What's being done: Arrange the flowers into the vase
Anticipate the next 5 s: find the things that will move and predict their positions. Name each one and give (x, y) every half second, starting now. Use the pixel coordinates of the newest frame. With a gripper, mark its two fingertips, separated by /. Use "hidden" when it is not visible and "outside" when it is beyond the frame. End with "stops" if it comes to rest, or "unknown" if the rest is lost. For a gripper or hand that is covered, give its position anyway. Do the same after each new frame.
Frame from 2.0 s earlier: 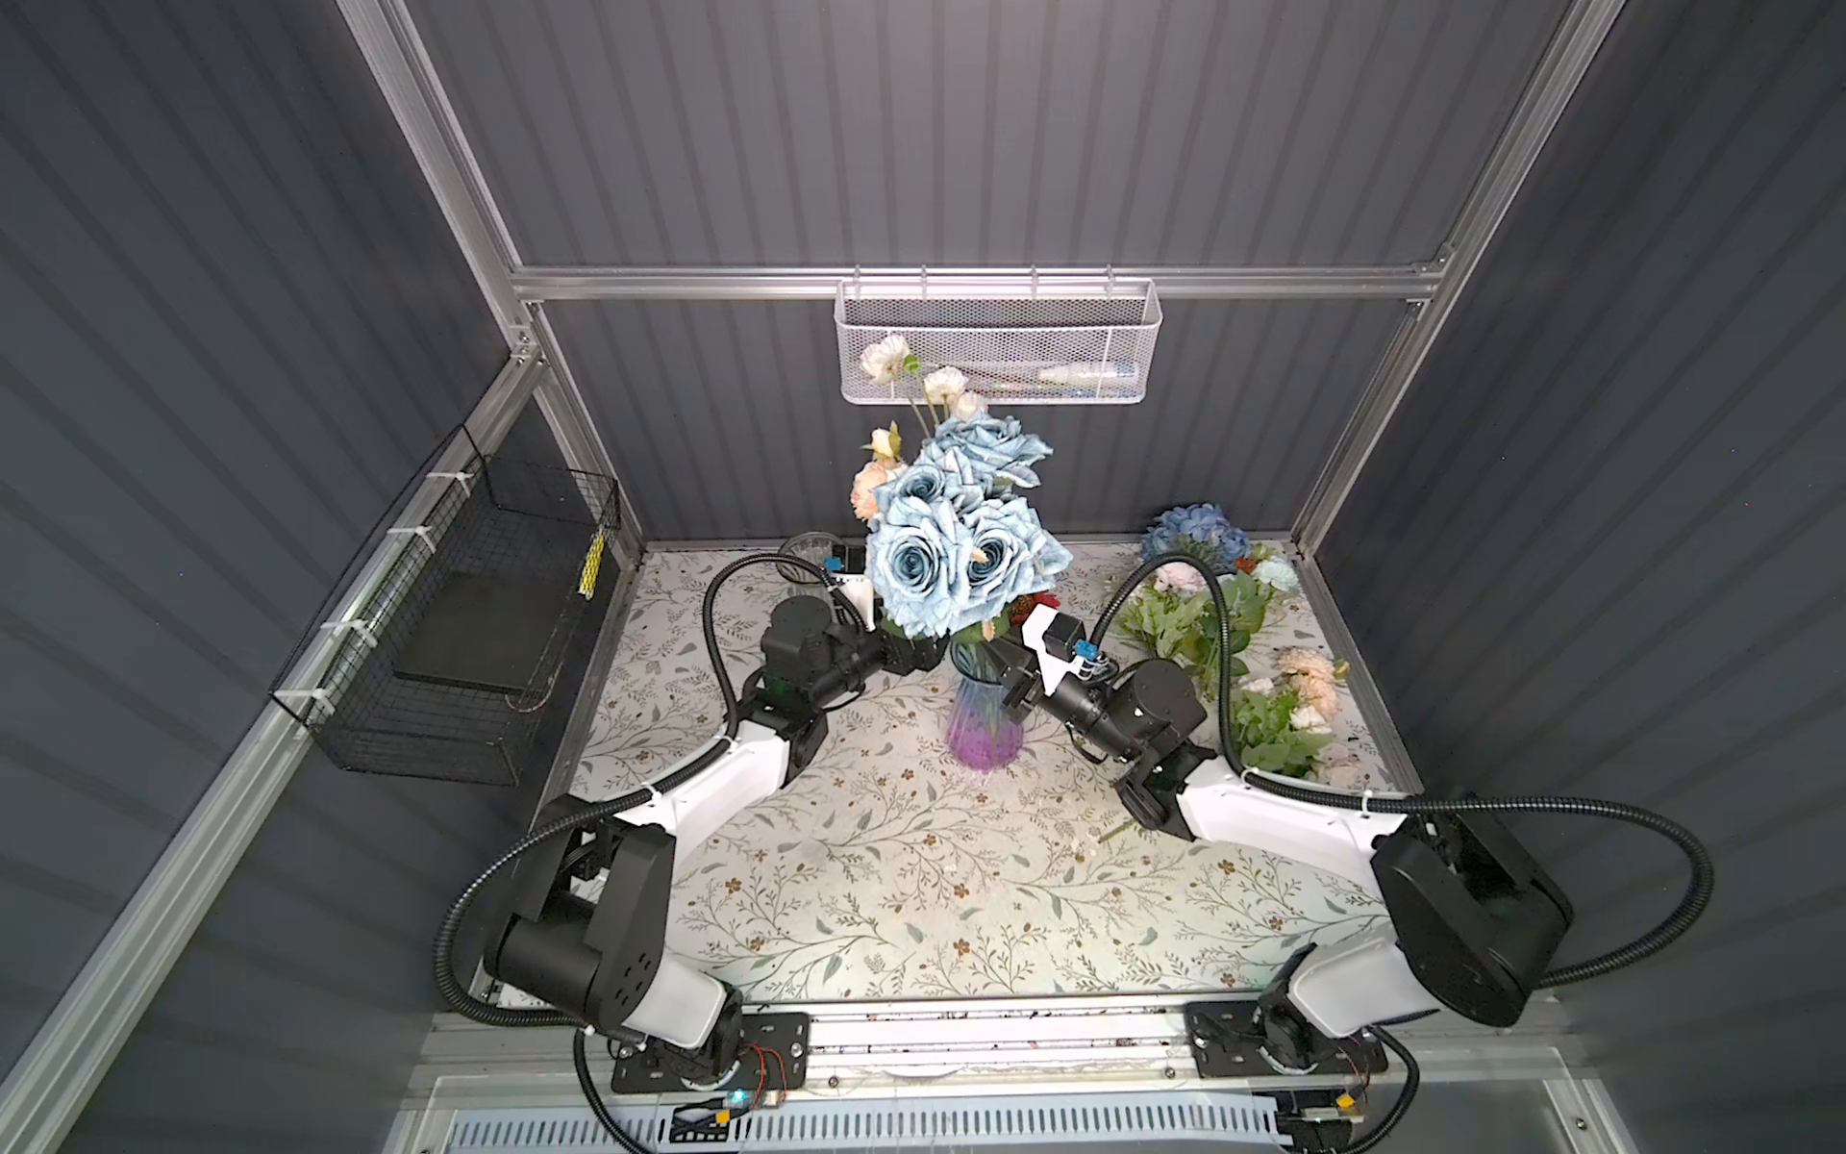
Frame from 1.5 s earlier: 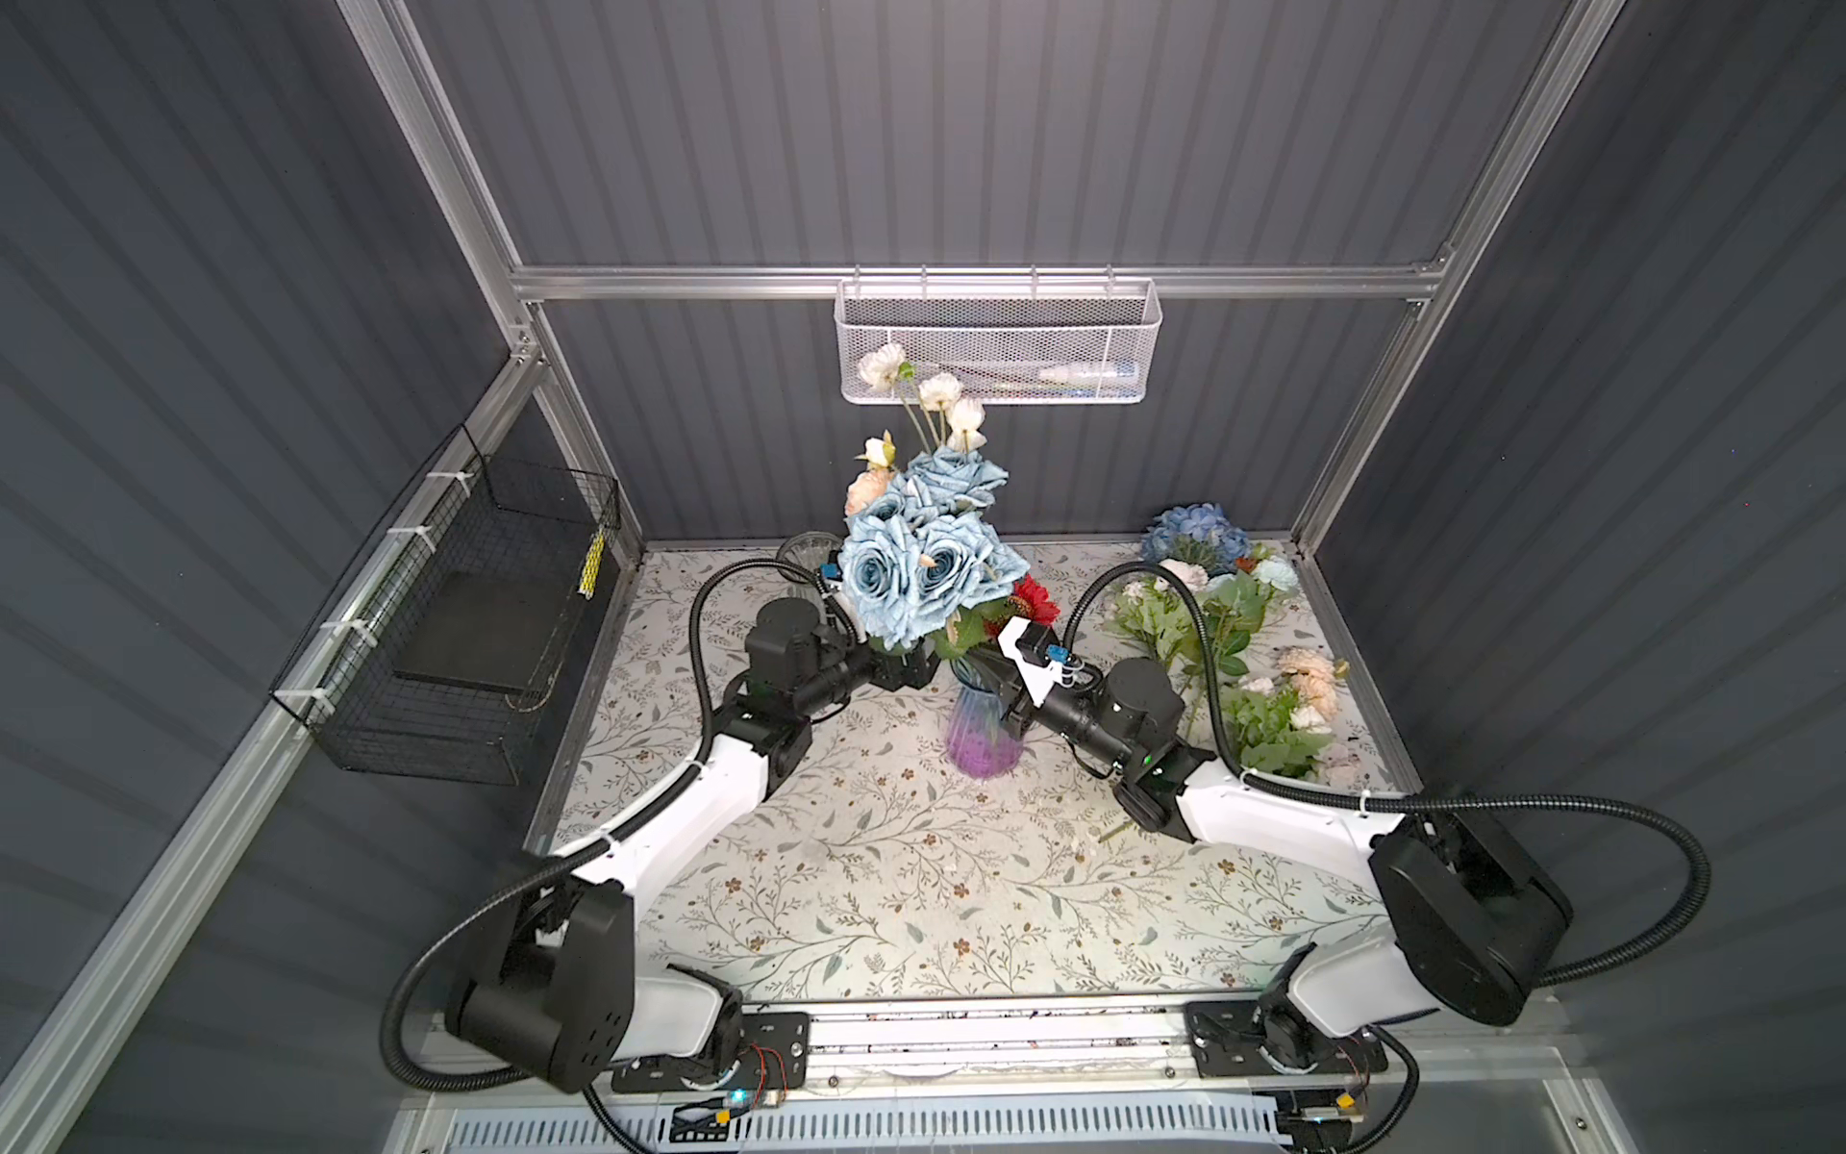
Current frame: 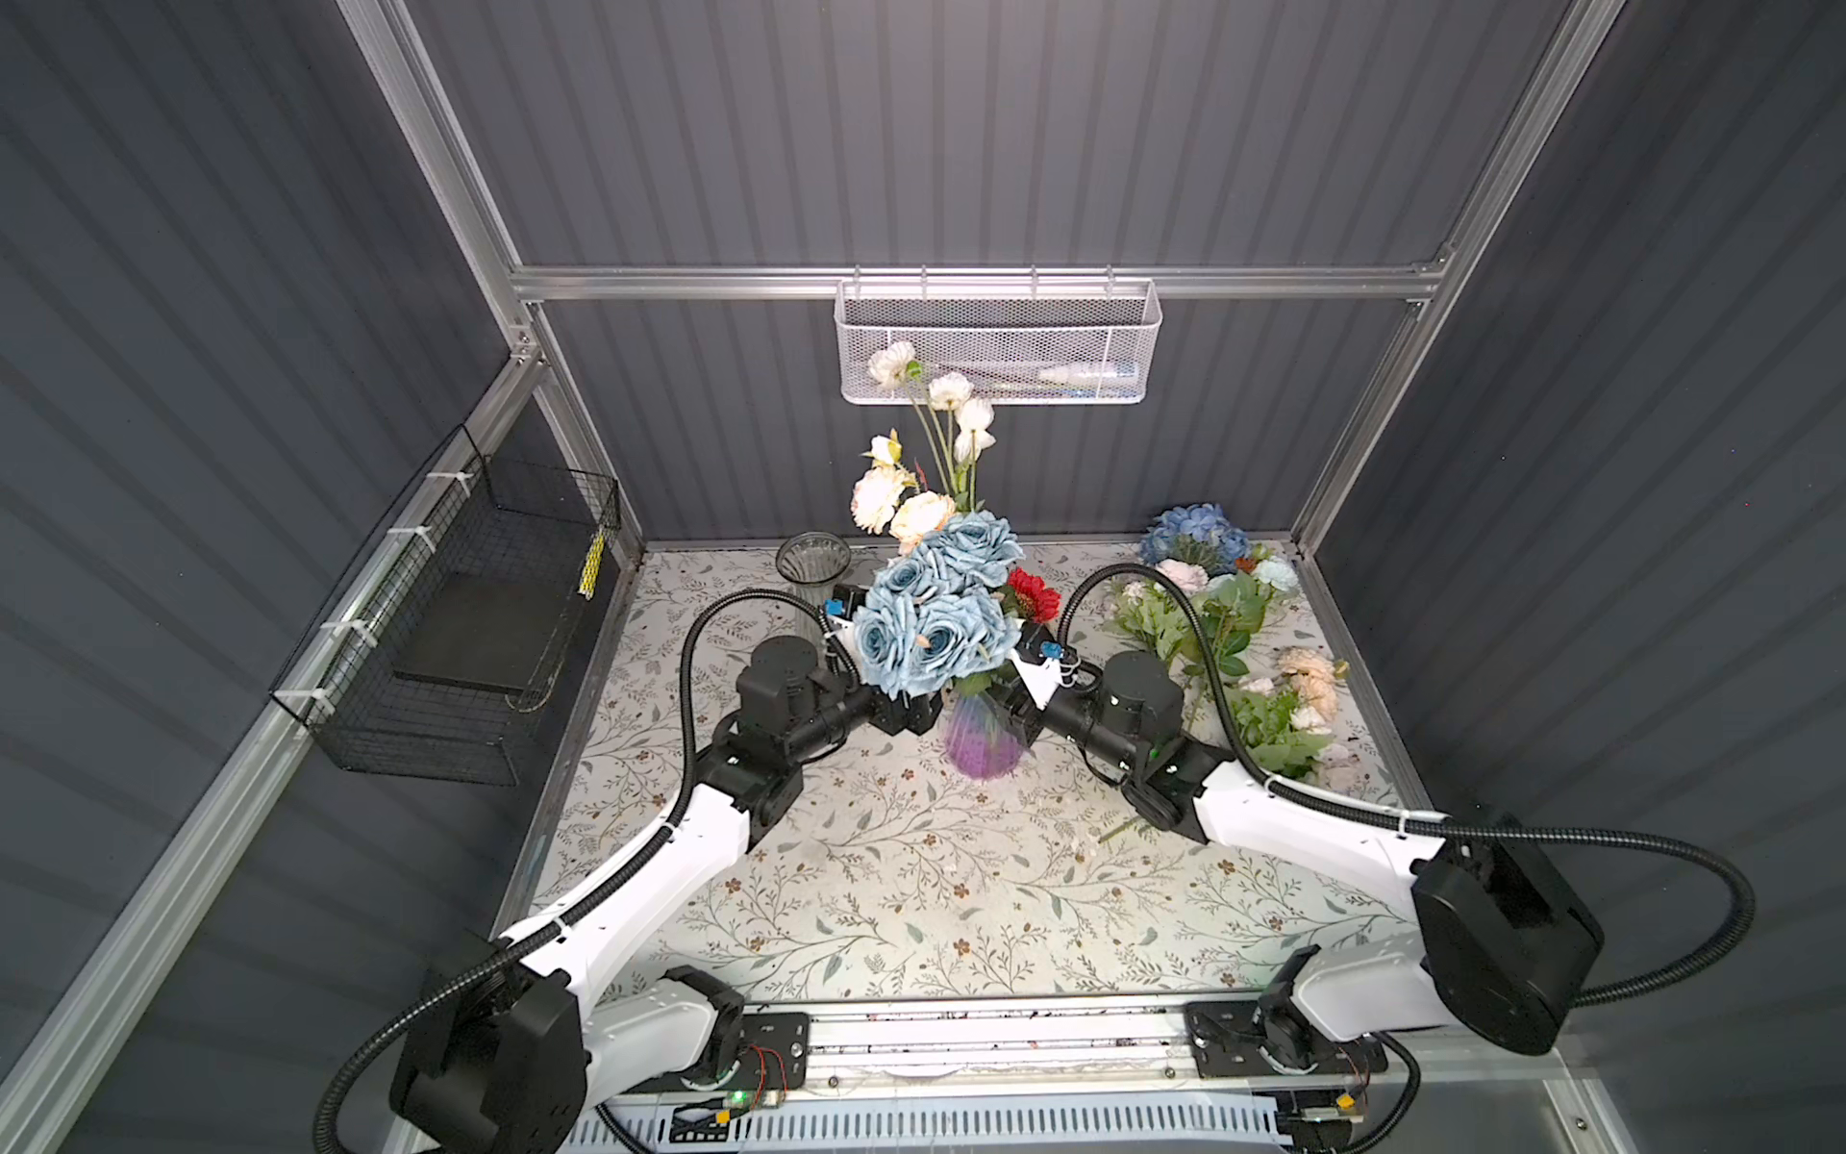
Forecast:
pale blue peony stem: (1240, 626) (1240, 626) (1240, 626) (1240, 626) (1240, 626) (1240, 626) (1240, 625) (1244, 609) (1261, 538) (1274, 440) (1261, 361)
robot's left gripper: (906, 642)/(961, 667) (889, 630)/(950, 645) (893, 623)/(952, 636) (878, 630)/(939, 644) (837, 660)/(904, 669) (827, 667)/(895, 673) (827, 668)/(895, 673) (826, 667)/(894, 672) (826, 663)/(894, 669) (811, 654)/(878, 659) (807, 688)/(875, 692)
robot's right gripper: (961, 674)/(985, 643) (1006, 704)/(1039, 665) (1109, 692)/(1158, 669) (1186, 653)/(1233, 662) (1210, 660)/(1227, 671) (1185, 699)/(1202, 710) (1183, 716)/(1199, 726) (1189, 715)/(1191, 716) (1202, 654)/(1204, 655) (1207, 583)/(1209, 583) (1174, 544)/(1177, 543)

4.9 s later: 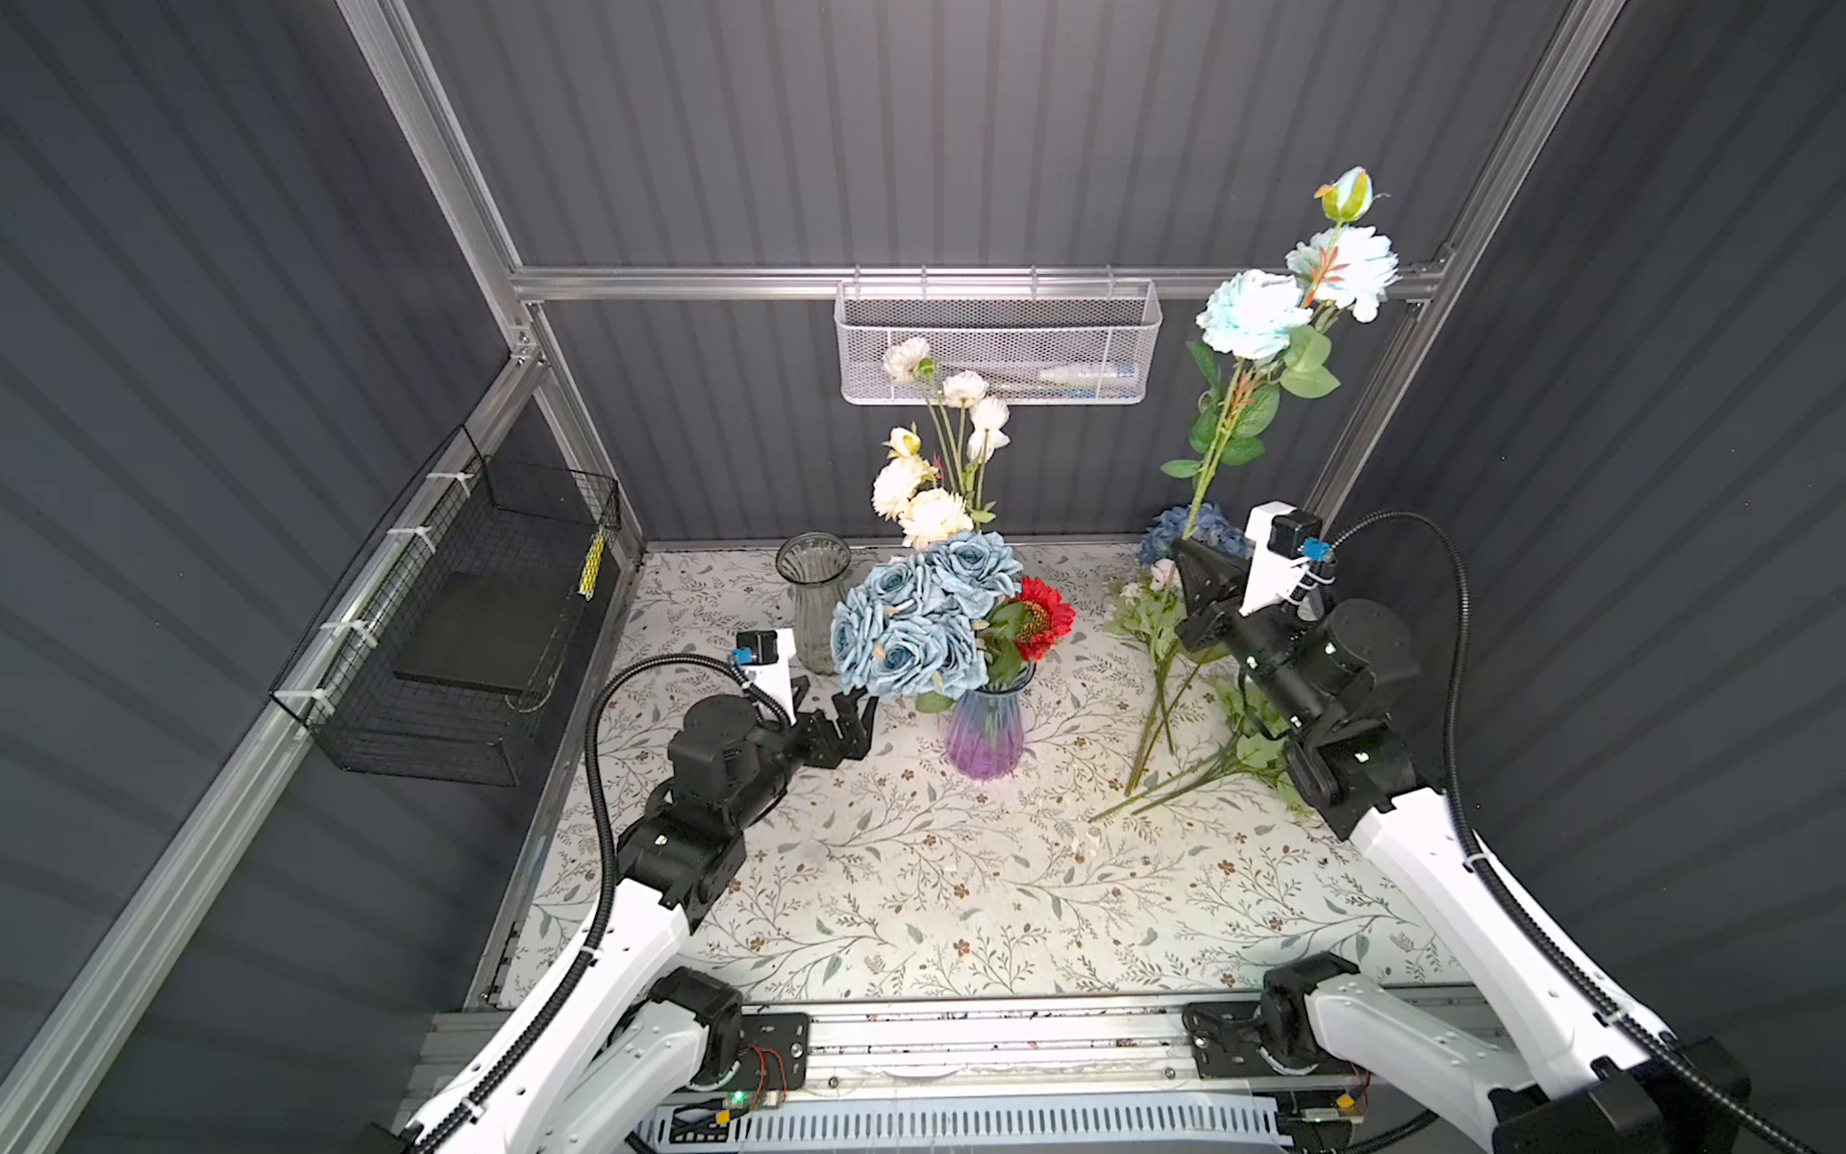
pale blue peony stem: (1272, 352) (1216, 399) (1180, 435) (1168, 473) (1136, 522) (1082, 549) (1079, 582) (1084, 586) (1042, 572) (1044, 601) (1043, 625)
tall white blossom stem: (952, 430) (952, 430) (952, 430) (952, 430) (954, 430) (994, 428) stops
robot's left gripper: (809, 680)/(876, 684) (836, 711)/(898, 722) (879, 697)/(934, 710) (893, 667)/(947, 680) (890, 658)/(946, 669) (890, 658)/(945, 669) stops
robot's right gripper: (1176, 541)/(1179, 540) (1107, 605)/(1109, 603) (1037, 607)/(1039, 604) (1035, 614)/(1037, 612) (1023, 650)/(1025, 648) (1010, 668)/(1012, 666) (1008, 684)/(1030, 664) (1041, 657)/(1069, 631) (1025, 624)/(1028, 621) (1021, 645)/(1025, 641) (1035, 667)/(1061, 646)

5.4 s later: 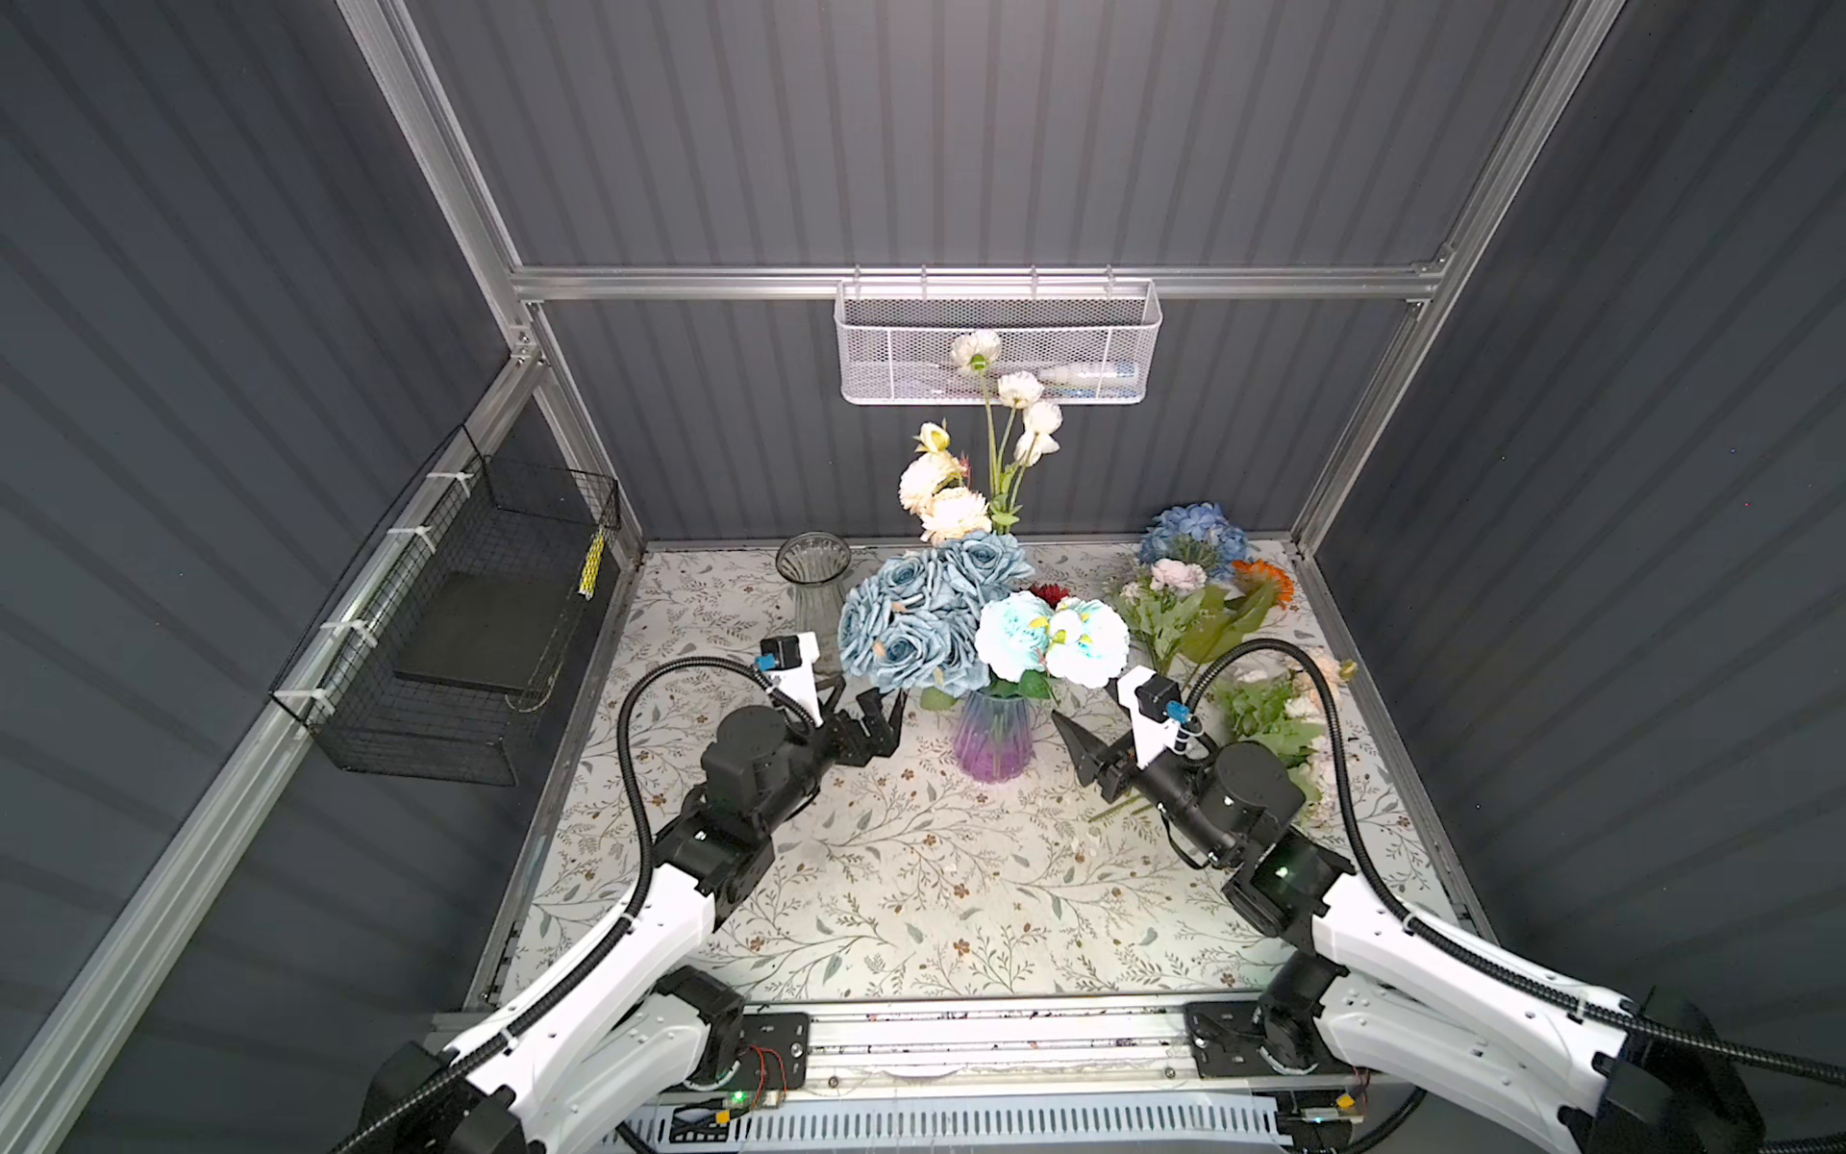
blue rose bouquet: (929, 623) (929, 623) (929, 623) (922, 591) (906, 551) (891, 526) stops
pale blue peony stem: (1041, 646) (1041, 646) (1044, 641) (1026, 610) (1000, 570) (974, 555) (966, 571) stops
purple and blue glass vase: (995, 724) (995, 724) (995, 724) (986, 694) (972, 660) (960, 640) stops
tall white blossom stem: (1007, 427) (1007, 427) (1007, 427) (1008, 406) (1021, 386) (1035, 378) stops
peach peony stem: (946, 496) (946, 496) (946, 496) (939, 469) (923, 439) (909, 422) stops
red flower: (1044, 615) (1044, 614) (1042, 612) (1027, 579) (1008, 548) (996, 535) stops
robot's left gripper: (845, 680)/(906, 681) (819, 713)/(883, 698) (809, 706)/(873, 689) (800, 704)/(865, 688) (780, 720)/(847, 701) (772, 721)/(842, 705) (790, 668)/(856, 659) (799, 607)/(864, 604) (788, 588)/(852, 584) (792, 572)/(837, 570) (789, 581)/(836, 579)
robot's right gripper: (1054, 712)/(1100, 677) (993, 759)/(1041, 718) (967, 695)/(1021, 662) (967, 669)/(1009, 646) (938, 613)/(978, 594) (930, 613)/(976, 588) (975, 660)/(1032, 628) (1044, 652)/(1109, 636) (1053, 675)/(1116, 658) stops

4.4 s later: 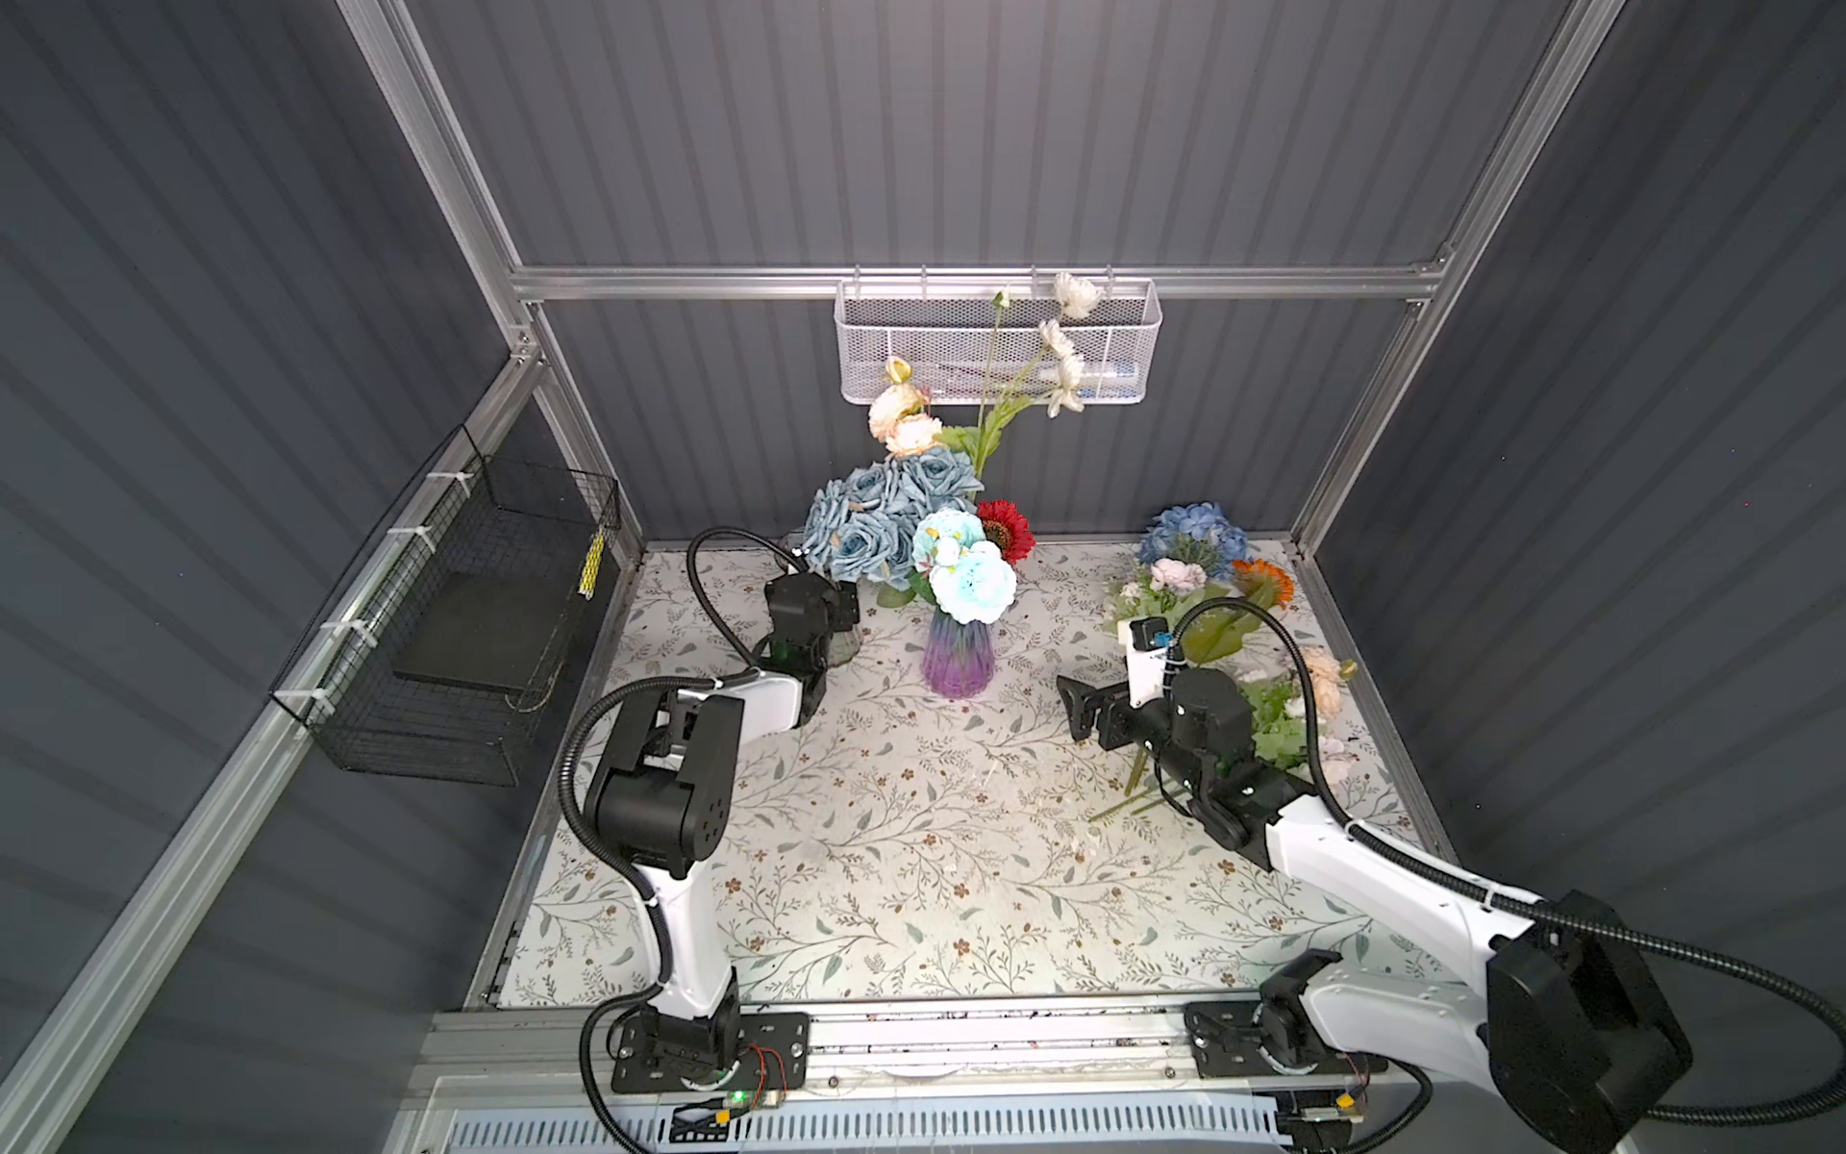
blue rose bouquet: (891, 528) (891, 528) (891, 528) (891, 528) (891, 528) (891, 528) (891, 528) (874, 527) (845, 524) (836, 521) (827, 518)
pale blue peony stem: (966, 571) (966, 571) (966, 571) (966, 571) (966, 571) (966, 571) (965, 571) (952, 565) (930, 556) (920, 553) (909, 550)
purple and blue glass vase: (960, 640) (960, 640) (960, 640) (960, 640) (960, 640) (960, 640) (959, 640) (943, 635) (917, 625) (909, 622) (902, 619)
clear ribbed glass vase: (819, 597) (813, 620) (815, 655) (862, 730) (930, 753) stops
tall white blossom stem: (1035, 378) (1035, 378) (1035, 378) (1035, 378) (1035, 378) (1035, 378) (1035, 378) (1012, 374) (974, 369) (966, 367) (957, 365)
peach peony stem: (909, 424) (909, 424) (909, 424) (909, 424) (909, 424) (909, 424) (909, 424) (880, 424) (833, 423) (826, 420) (818, 417)
red flower: (998, 537) (998, 537) (998, 537) (998, 537) (998, 537) (998, 537) (998, 537) (981, 530) (951, 518) (941, 515) (932, 512)
robot's left gripper: (790, 573)/(840, 570) (793, 573)/(839, 571) (776, 633)/(824, 629) (827, 701)/(878, 703) (918, 720)/(969, 736) (895, 718)/(971, 740) (849, 748)/(927, 763) (767, 726)/(842, 712) (770, 721)/(841, 706) (779, 722)/(851, 712) (813, 682)/(883, 685)
robot's right gripper: (1060, 679)/(1124, 661) (1059, 683)/(1123, 665) (1050, 693)/(1111, 676) (1038, 691)/(1100, 678) (1063, 675)/(1126, 666) (1008, 674)/(1056, 665) (971, 671)/(1005, 664) (944, 655)/(975, 648) (904, 633)/(932, 624) (939, 634)/(974, 626) (1061, 679)/(1123, 678)

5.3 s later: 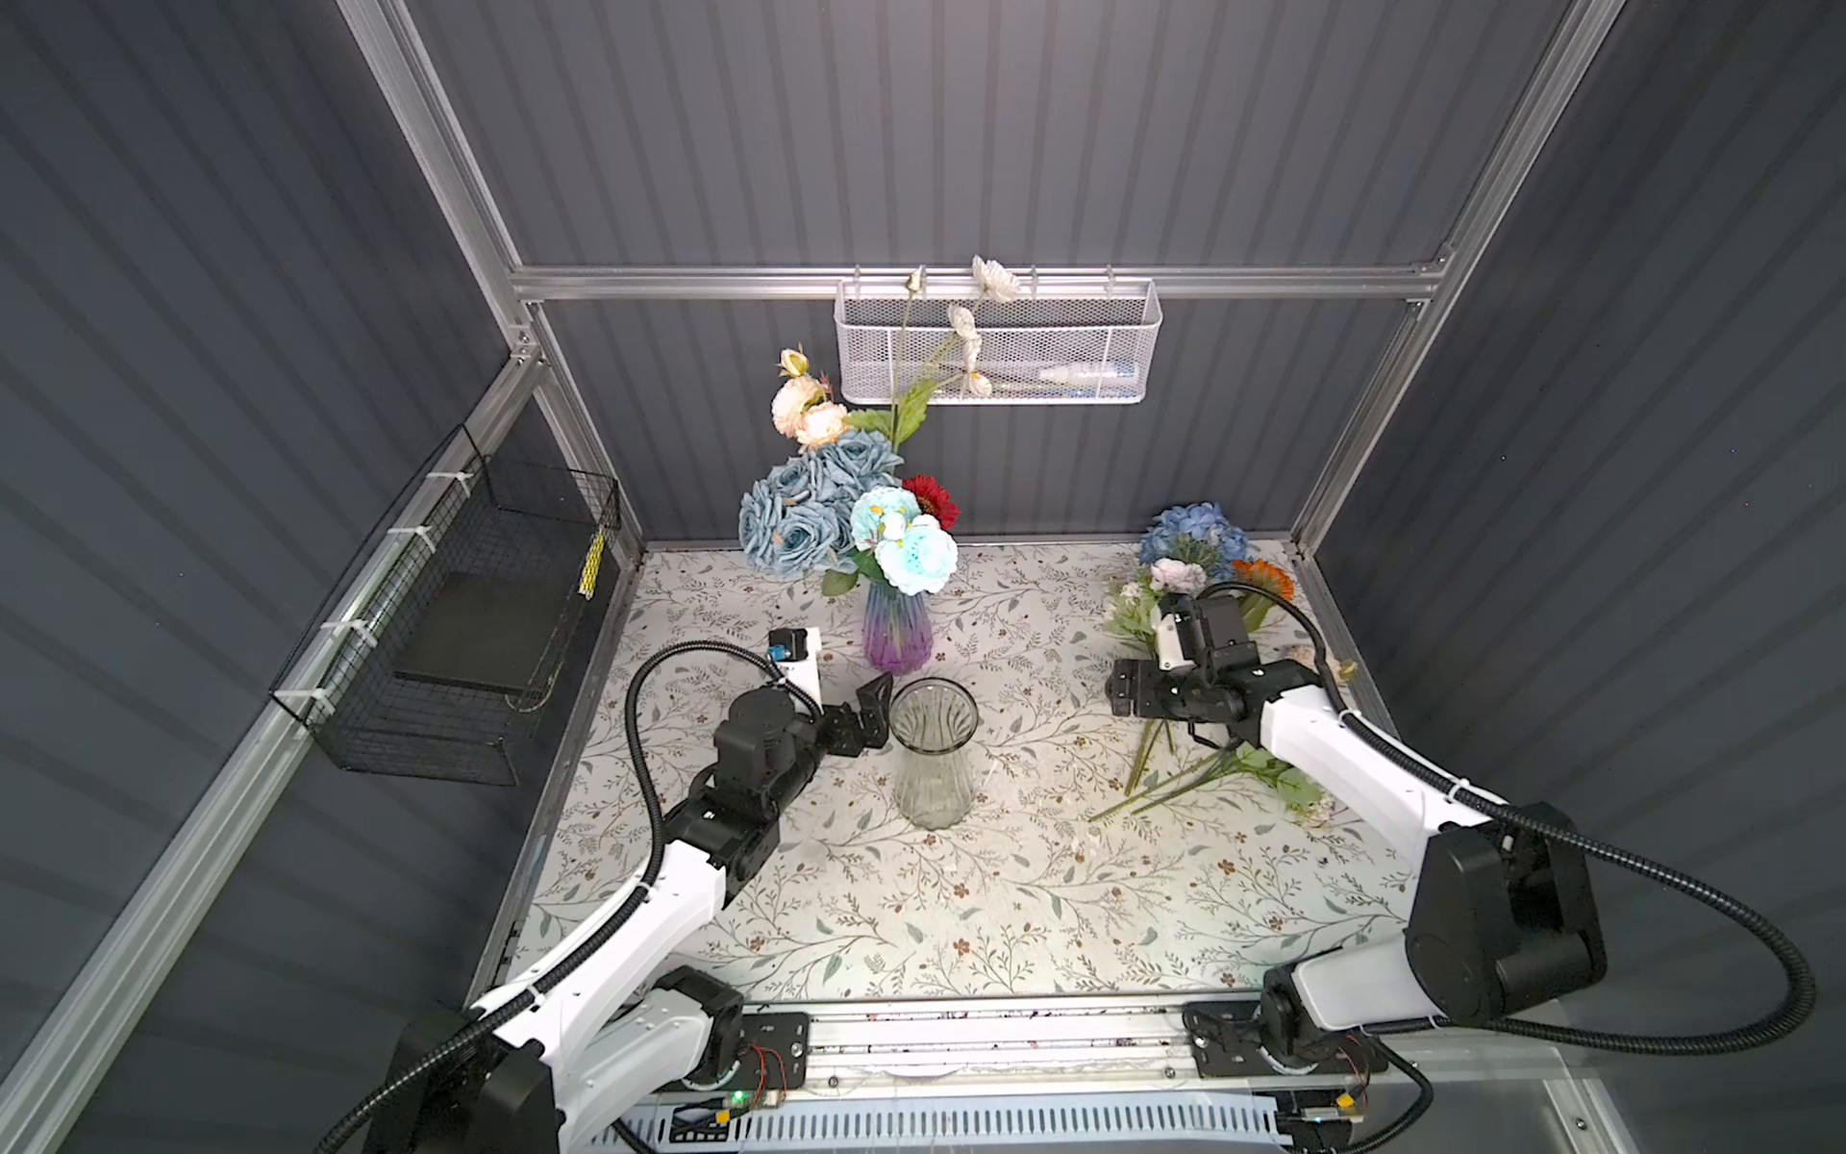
pale pink leafy bouquet: (1275, 747) (1275, 747) (1275, 747) (1278, 728) (1282, 695) (1273, 620) (1157, 531) (976, 556) (853, 615) (853, 630) (866, 643)
robot's left gripper: (822, 673)/(891, 678) (827, 663)/(896, 670) (832, 659)/(901, 667) (825, 665)/(893, 672) (825, 670)/(893, 675) (825, 695)/(890, 694) (800, 700)/(862, 688) (780, 705)/(823, 680) (791, 693)/(840, 688) (859, 710)/(905, 727) (864, 693)/(908, 711)
robot's right gripper: (1108, 688)/(1169, 693) (1172, 725)/(1221, 742) (1180, 775)/(1214, 801) (1201, 759)/(1214, 773) (1220, 747)/(1223, 750) (1232, 679)/(1236, 681) (1125, 598)/(1128, 597) (967, 636)/(970, 632) (882, 664)/(883, 659) (890, 676)/(891, 671) (897, 701)/(899, 697)

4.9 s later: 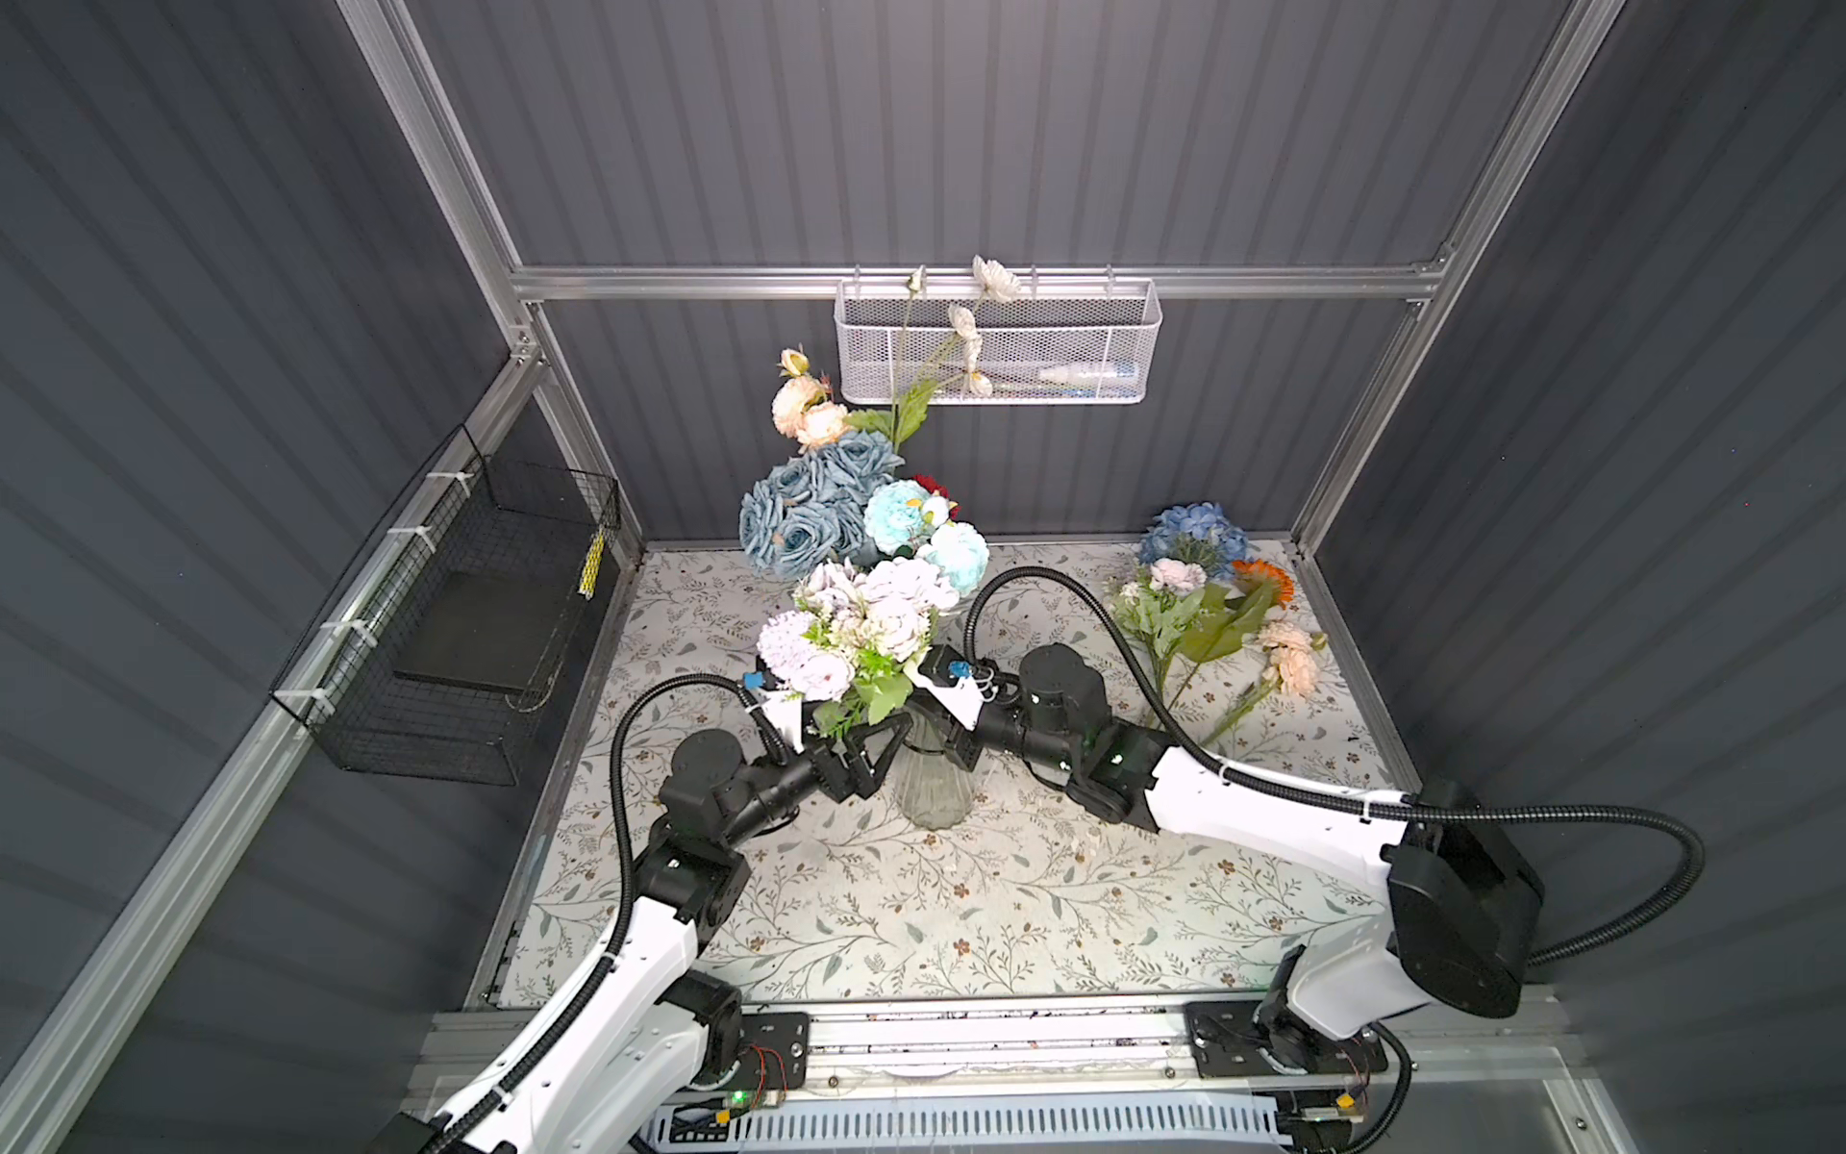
pale pink leafy bouquet: (862, 643) (879, 642) (896, 641) (909, 646) (917, 661) (927, 674) stops
robot's left gripper: (863, 699)/(908, 718) (870, 676)/(914, 691) (866, 671)/(911, 684) (860, 687)/(907, 696) (859, 691)/(908, 695) (858, 690)/(908, 693) stops
robot's right gripper: (897, 696)/(899, 691) (900, 709)/(902, 705) (899, 727)/(914, 695) (925, 724)/(945, 686) (947, 717)/(971, 679) (1026, 671)/(1058, 640) (1133, 653)/(1175, 647) (1150, 647)/(1183, 651) (1146, 678)/(1170, 682) (1147, 666)/(1164, 668) (1156, 671)/(1159, 672)

